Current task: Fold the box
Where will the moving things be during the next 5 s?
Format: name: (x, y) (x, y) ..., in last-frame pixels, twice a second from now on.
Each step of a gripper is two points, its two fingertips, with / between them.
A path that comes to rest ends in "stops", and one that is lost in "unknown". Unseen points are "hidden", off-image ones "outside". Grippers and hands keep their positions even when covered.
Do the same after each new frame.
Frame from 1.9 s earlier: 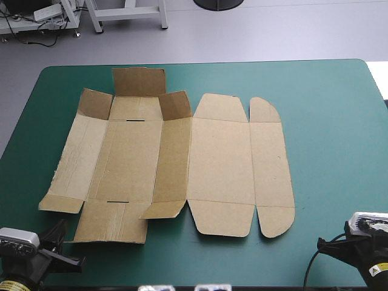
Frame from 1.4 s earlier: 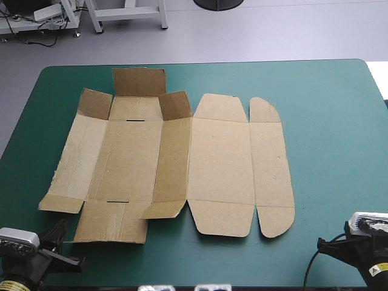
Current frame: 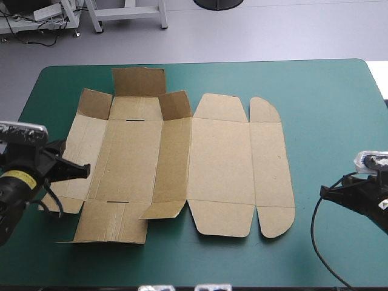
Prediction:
brown cardboard box: (172, 161) (172, 161) (172, 161) (172, 161) (172, 161) (172, 161) (173, 161) (179, 160) (182, 156) (179, 144) (193, 148)
left gripper: (61, 141)/(65, 142) (42, 127)/(45, 128) (23, 126)/(27, 130) (32, 146)/(42, 154) (48, 158)/(57, 162) (55, 169)/(62, 171) (70, 173)/(76, 173) (92, 168)/(96, 167) (91, 161)/(95, 160) (92, 136)/(96, 136) (117, 121)/(120, 123)
right gripper: (343, 180)/(346, 178) (340, 174)/(344, 171) (339, 170)/(343, 167) (338, 170)/(342, 167) (337, 170)/(341, 168) stops

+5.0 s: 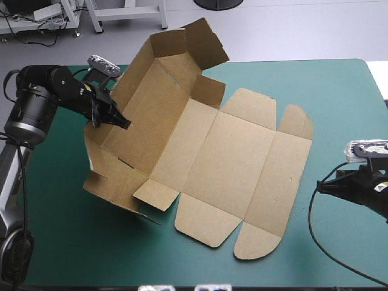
brown cardboard box: (193, 147) (204, 172) (219, 192) (217, 199) (217, 201) (217, 201) (215, 202) (212, 203) stops
left gripper: (116, 121)/(119, 122) (135, 124)/(138, 126) (163, 132)/(164, 135) (174, 138)/(175, 142) (178, 141)/(179, 144) (179, 141)/(179, 145) stops
right gripper: (336, 173)/(340, 170) (336, 173)/(340, 171) (340, 166)/(344, 164) (364, 135)/(368, 132) (362, 101)/(365, 99) (330, 105)/(333, 102) (309, 110)/(312, 107) (299, 129)/(302, 125) (297, 145)/(299, 140) (295, 151)/(298, 146) (285, 154)/(288, 151)

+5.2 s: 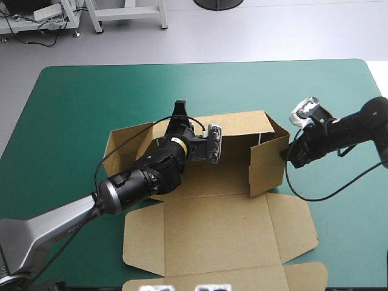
brown cardboard box: (210, 202) (209, 202) (209, 201) (210, 197) (212, 195) (213, 195) (215, 195) (217, 195) (217, 196) (217, 198) (218, 199)
left gripper: (181, 139)/(182, 143) (181, 139)/(182, 143) (181, 139)/(182, 143) (181, 137)/(182, 144) (184, 130)/(190, 157) (155, 114)/(164, 143) (108, 93)/(116, 111) (60, 72)/(68, 78) (85, 78)/(91, 83) (121, 89)/(126, 93) (157, 100)/(162, 104)
right gripper: (280, 155)/(284, 152) (265, 163)/(269, 160) (261, 151)/(268, 148) (262, 141)/(268, 138) (261, 137)/(268, 134) (262, 136)/(268, 133) (263, 135)/(268, 132) (264, 134)/(269, 132) (265, 136)/(271, 133) (267, 137)/(272, 135) (269, 139)/(274, 137)

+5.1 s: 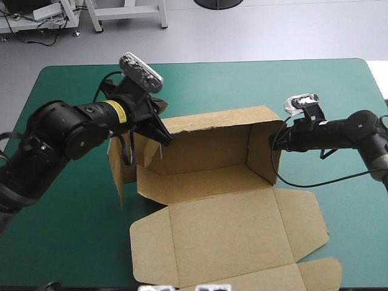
brown cardboard box: (218, 199) (222, 192) (227, 185) (224, 197) (226, 204) stops
left gripper: (162, 102)/(166, 105) (121, 99)/(124, 103) (79, 97)/(82, 100) (78, 97)/(81, 99) (81, 101)/(84, 104) stops
right gripper: (269, 139)/(274, 137) (274, 124)/(279, 122) (279, 109)/(284, 107) (252, 121)/(257, 119) (247, 134)/(252, 131) (246, 134)/(253, 132) (254, 107)/(262, 105) (259, 121)/(266, 119) (256, 136)/(262, 134) (255, 137)/(261, 135) (256, 132)/(264, 129)

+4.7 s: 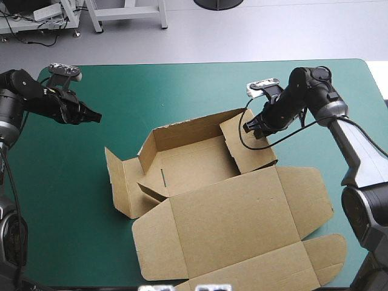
brown cardboard box: (227, 202) (227, 203) (227, 203) (228, 201) (229, 185) (230, 170) (233, 154) (243, 135) (249, 123) stops
left gripper: (81, 102)/(84, 105) (81, 102)/(84, 105) (81, 103)/(84, 105) (81, 102)/(84, 105) (80, 99)/(83, 101) (80, 95)/(83, 97) (81, 90)/(84, 92) (87, 80)/(90, 83) (98, 75)/(101, 78) (117, 79)/(119, 83) (136, 83)/(136, 87)
right gripper: (256, 136)/(262, 135) (256, 129)/(265, 126) (255, 135)/(263, 132) (254, 138)/(261, 134) (257, 118)/(264, 114) (260, 98)/(266, 95) (266, 79)/(271, 76) (284, 63)/(289, 61) (295, 53)/(301, 51) stops

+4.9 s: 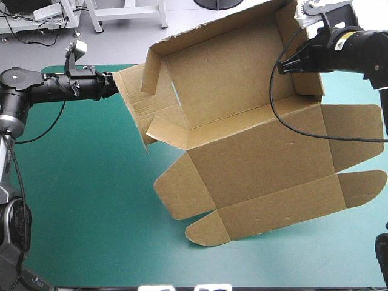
brown cardboard box: (251, 122) (250, 128) (250, 128) (250, 127) (244, 129) (241, 130) (242, 131) (242, 132) (238, 132) (233, 133) (220, 133)
left gripper: (133, 83)/(133, 87) (151, 86)/(151, 89) (159, 86)/(159, 90) (160, 85)/(160, 90) (162, 83)/(162, 88) (163, 83)/(163, 88) (162, 85)/(162, 90) (162, 87)/(162, 92) (157, 86)/(157, 92) (152, 86)/(153, 92) (151, 78)/(152, 83)
right gripper: (296, 52)/(302, 50) (288, 57)/(294, 55) (286, 58)/(291, 56) (287, 57)/(292, 54) (281, 57)/(287, 55) (279, 58)/(284, 55) (278, 58)/(284, 55) (278, 58)/(283, 55) (275, 58)/(280, 56) (270, 59)/(276, 56) (264, 60)/(270, 57)

